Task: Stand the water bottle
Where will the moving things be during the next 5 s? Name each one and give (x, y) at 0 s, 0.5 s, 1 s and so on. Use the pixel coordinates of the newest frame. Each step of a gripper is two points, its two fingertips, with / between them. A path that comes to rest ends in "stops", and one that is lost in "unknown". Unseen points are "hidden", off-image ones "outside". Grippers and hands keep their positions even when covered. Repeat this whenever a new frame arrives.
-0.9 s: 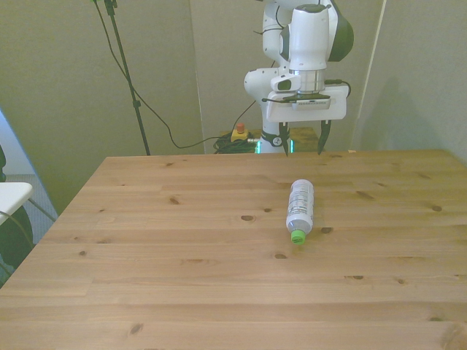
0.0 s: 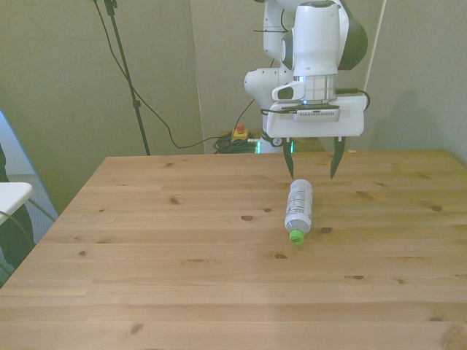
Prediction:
coconut water bottle with green cap: (298, 210) (298, 210) (298, 210) (298, 210) (300, 210) (305, 209) (286, 197) (259, 183) (229, 183) (226, 192) (217, 205)
robot gripper: (293, 179)/(331, 179) (282, 217)/(322, 220) (279, 237)/(320, 242) (281, 242)/(320, 248) (285, 243)/(312, 247) (292, 242)/(311, 245) (266, 210)/(283, 215) (232, 171)/(246, 177) (195, 153)/(207, 161) (193, 159)/(206, 168) (183, 170)/(196, 181)

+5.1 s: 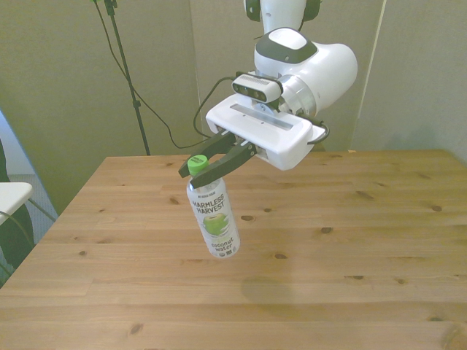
coconut water bottle with green cap: (213, 209) (196, 231) (185, 257) (183, 271) (180, 284) (177, 298) (180, 297) (175, 295) stops
robot gripper: (180, 174)/(192, 186) (161, 196)/(172, 210) (150, 220)/(162, 238) (148, 236)/(159, 254) (146, 251)/(157, 271) (144, 266)/(154, 288) (147, 265)/(158, 288) (142, 256)/(162, 297) (150, 245)/(176, 291) (227, 193)/(268, 216) (266, 165)/(305, 176)

